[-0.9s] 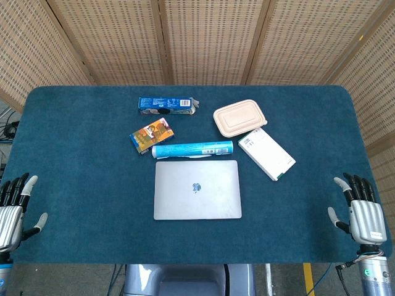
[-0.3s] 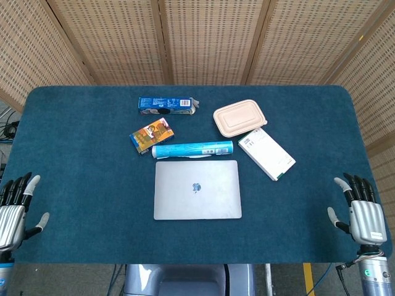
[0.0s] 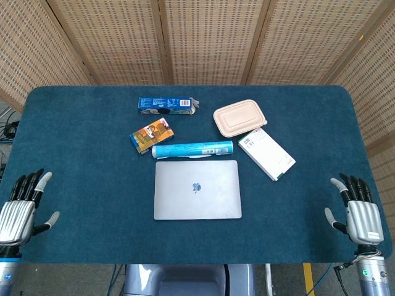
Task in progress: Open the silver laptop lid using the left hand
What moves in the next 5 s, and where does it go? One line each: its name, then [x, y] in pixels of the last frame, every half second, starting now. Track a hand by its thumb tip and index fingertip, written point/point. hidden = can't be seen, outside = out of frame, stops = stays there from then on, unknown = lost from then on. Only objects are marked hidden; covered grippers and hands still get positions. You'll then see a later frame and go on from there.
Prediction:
silver laptop: [197, 190] [197, 190] [197, 190] [197, 190] [197, 190] [197, 190] [198, 189] [198, 186] [198, 179] [199, 174] [199, 173]
light blue wrapped roll: [193, 149] [193, 149] [193, 149] [193, 149] [193, 149] [193, 149] [193, 149] [193, 149] [192, 146] [192, 142] [192, 141]
left robot hand: [58, 212]/[51, 173] [97, 211]/[101, 169] [147, 216]/[165, 179] [181, 222]/[205, 188] [199, 224]/[224, 194] [201, 222]/[224, 191] [202, 220]/[224, 189] [203, 216]/[225, 189] [206, 207]/[227, 185] [210, 192]/[231, 173] [210, 183]/[233, 163]
right robot hand: [327, 208]/[331, 179] [320, 210]/[324, 180] [314, 212]/[314, 183] [312, 213]/[312, 184] [311, 213]/[311, 183] [312, 212]/[312, 183] [313, 212]/[314, 183] [314, 212]/[314, 183] [312, 211]/[313, 181] [304, 210]/[301, 181] [278, 220]/[268, 192]

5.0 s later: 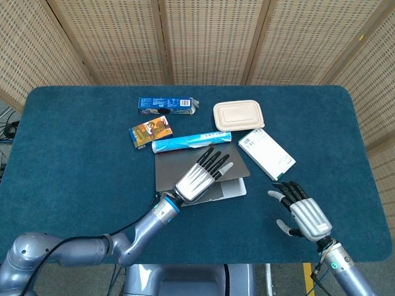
silver laptop: [199, 173] [199, 174] [199, 174] [199, 174] [199, 174] [198, 172] [197, 163] [196, 159] stops
left robot hand: [210, 183]/[233, 163] [209, 181]/[230, 161] [209, 180]/[230, 159] [208, 176]/[228, 156] [203, 164]/[223, 142] [192, 142]/[208, 120] [176, 126]/[189, 104] [167, 123]/[176, 98] [150, 130]/[158, 100] [106, 160]/[113, 123] [66, 183]/[66, 145]
right robot hand: [278, 220]/[268, 192] [250, 223]/[239, 196] [240, 222]/[229, 196] [236, 226]/[224, 202] [235, 226]/[223, 202] [235, 226]/[223, 202] [234, 226]/[223, 202] [234, 224]/[223, 200] [240, 216]/[229, 191] [265, 200]/[257, 173] [288, 192]/[284, 165]

